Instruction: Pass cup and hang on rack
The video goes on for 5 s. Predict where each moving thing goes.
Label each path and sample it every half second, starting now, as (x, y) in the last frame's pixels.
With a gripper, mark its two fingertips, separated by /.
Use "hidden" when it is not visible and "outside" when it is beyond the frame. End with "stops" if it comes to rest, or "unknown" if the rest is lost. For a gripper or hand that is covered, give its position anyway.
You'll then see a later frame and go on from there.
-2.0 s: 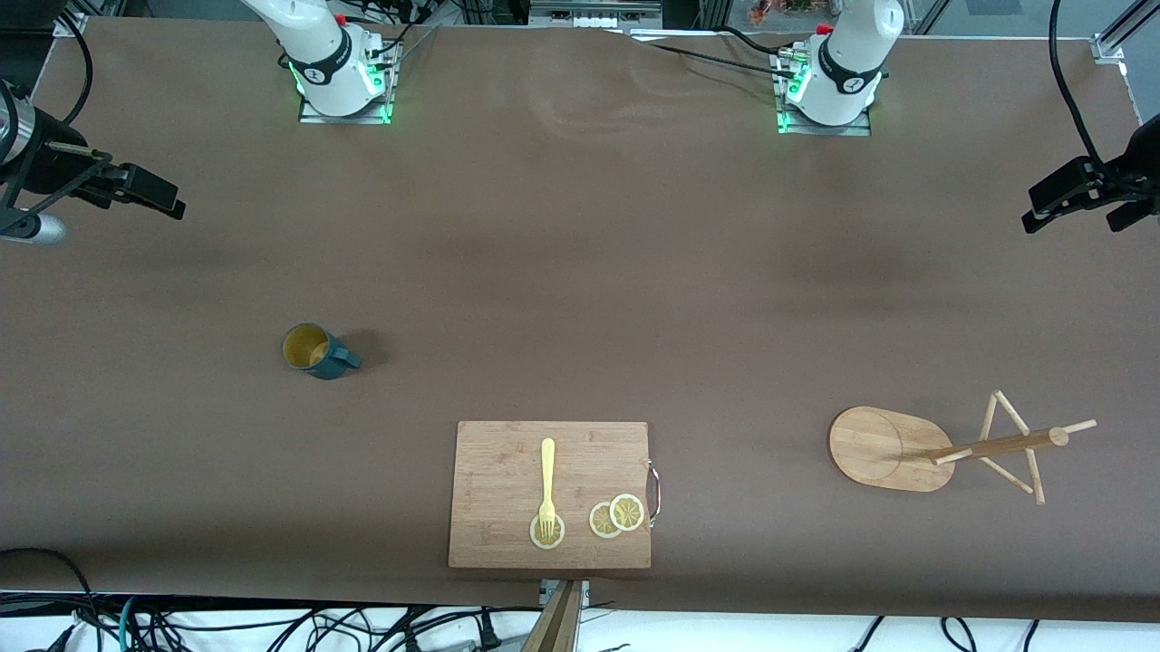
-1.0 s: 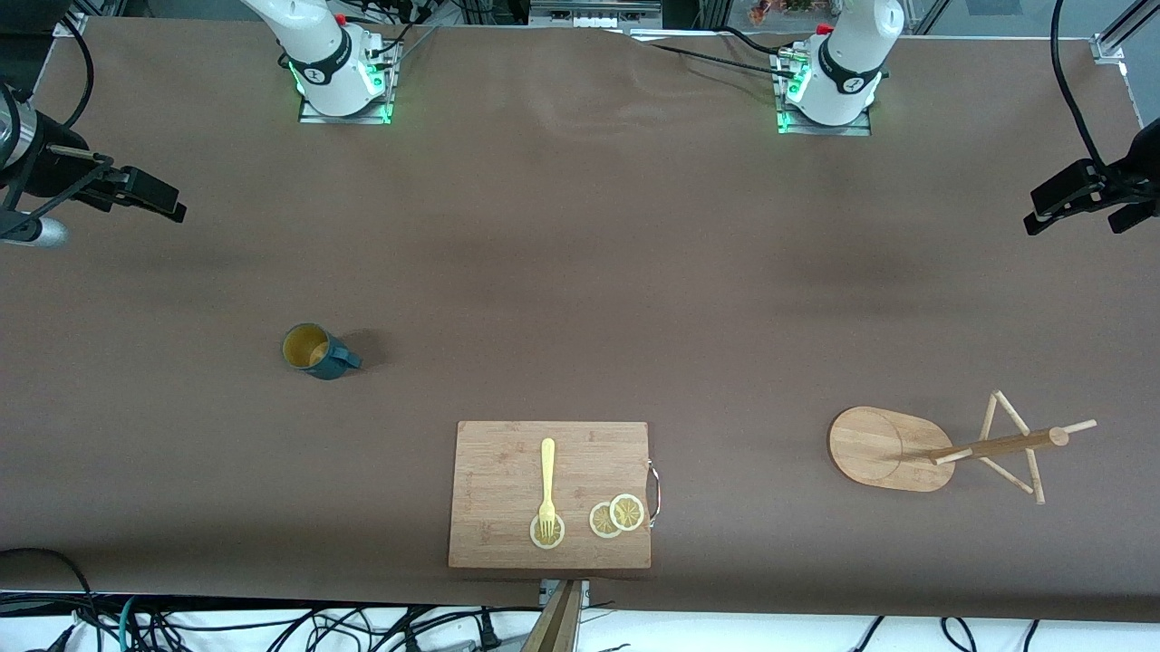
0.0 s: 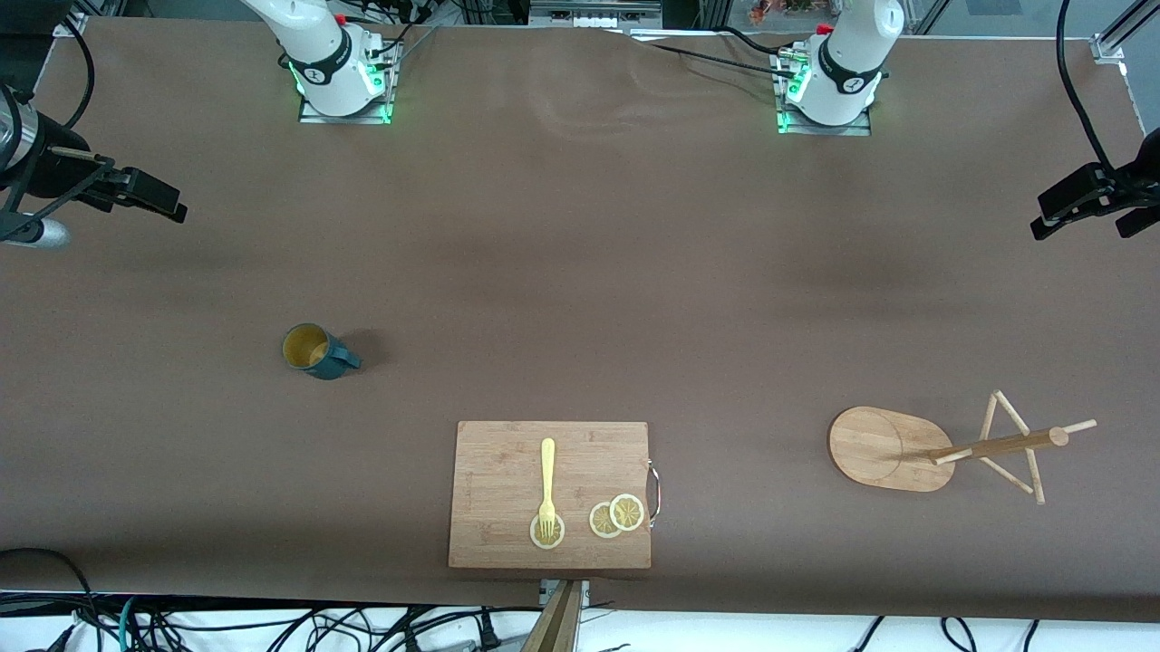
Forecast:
teal cup with yellow interior: (319, 351) (319, 351) (319, 351) (319, 351) (319, 351) (323, 351) (364, 351) (470, 343) (562, 321) (642, 302) (642, 302)
robot's right gripper: (114, 206)/(180, 215) (137, 222)/(201, 231) (196, 306)/(254, 314) (244, 332)/(294, 339) (278, 342)/(306, 346) (288, 349)/(290, 350) (312, 352)/(315, 352) (474, 338)/(477, 338) (571, 311)/(573, 311) (615, 302)/(619, 302) (605, 284)/(646, 281)

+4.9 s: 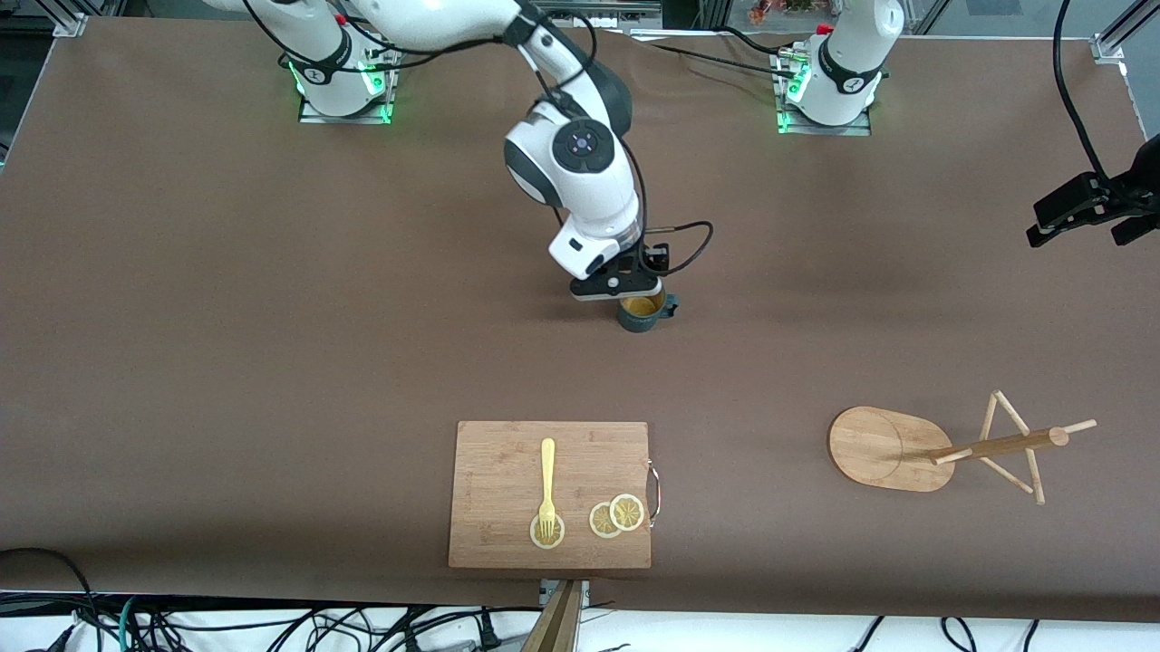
robot's left gripper: (1033, 239)/(1111, 237) (1010, 259)/(1083, 261) (863, 297)/(919, 302) (774, 279)/(824, 292) (747, 264)/(789, 293) (753, 268)/(782, 309) (742, 277)/(758, 323) (711, 284)/(718, 331) (686, 296)/(691, 343) (669, 297)/(673, 343) (664, 306)/(665, 334)
robot's right gripper: (613, 287)/(649, 284) (476, 265)/(539, 260) (248, 300)/(315, 297) (120, 256)/(194, 256) (126, 259)/(193, 254) (104, 239)/(170, 235) (91, 231)/(160, 228) stops

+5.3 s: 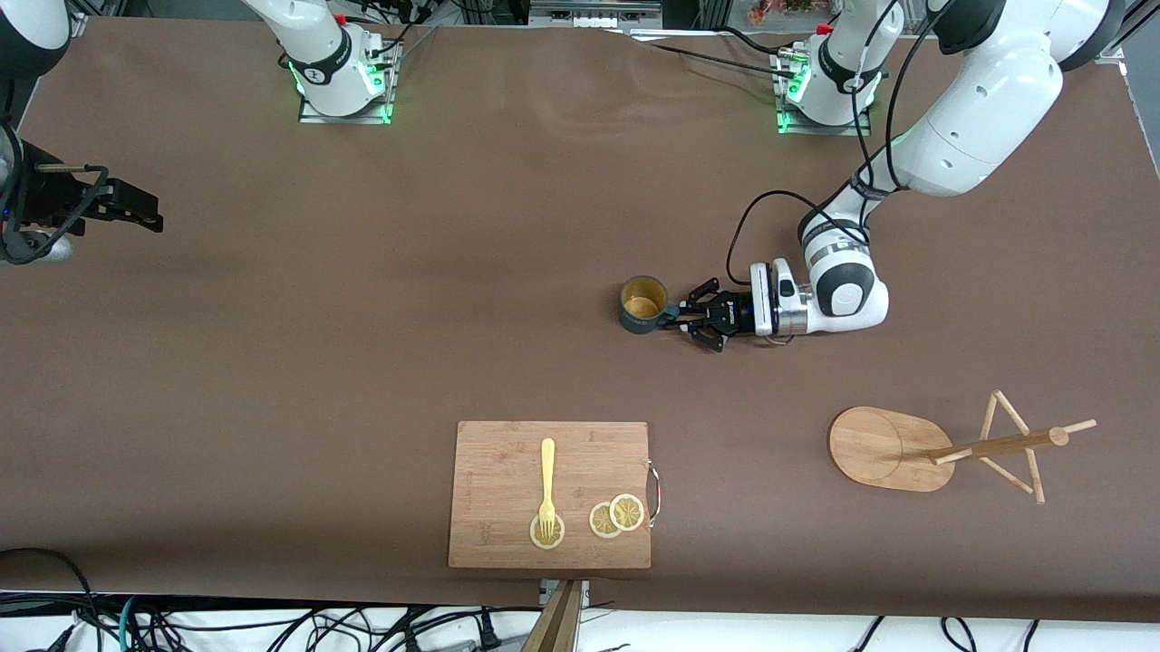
teal cup with yellow interior: (645, 304) (683, 298) (722, 293) (771, 280) (830, 261) (874, 243) (904, 244) (944, 266) (967, 296) (965, 318) (974, 337)
robot's left gripper: (664, 314)/(664, 326) (668, 317)/(668, 327) (723, 322)/(724, 332) (809, 277)/(811, 288) (866, 257)/(869, 268) (901, 243)/(902, 253) (918, 247)/(916, 254) (961, 261)/(954, 265) (983, 289)/(974, 289) (980, 307)/(970, 306) (994, 329)/(984, 326)

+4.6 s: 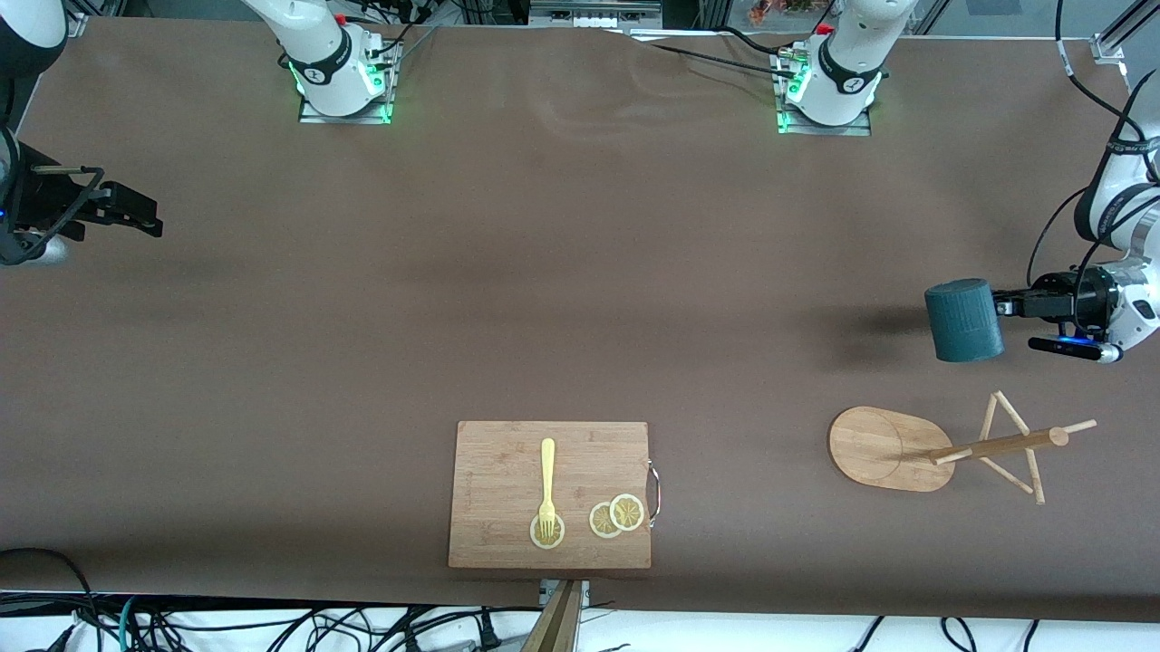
teal cup with yellow interior: (964, 321) (976, 340) (988, 359) (1000, 378) (995, 388) (990, 399) stops
robot's left gripper: (979, 310)/(969, 309) (996, 332)/(986, 329) (998, 340)/(987, 337) (1014, 361)/(1003, 356) (1019, 363)/(1008, 359) (1043, 365)/(1000, 355) (1076, 352)/(1024, 344) (1113, 270)/(1092, 273) (1054, 183)/(1090, 192) (970, 156)/(1033, 149) (1011, 172)/(1078, 158)

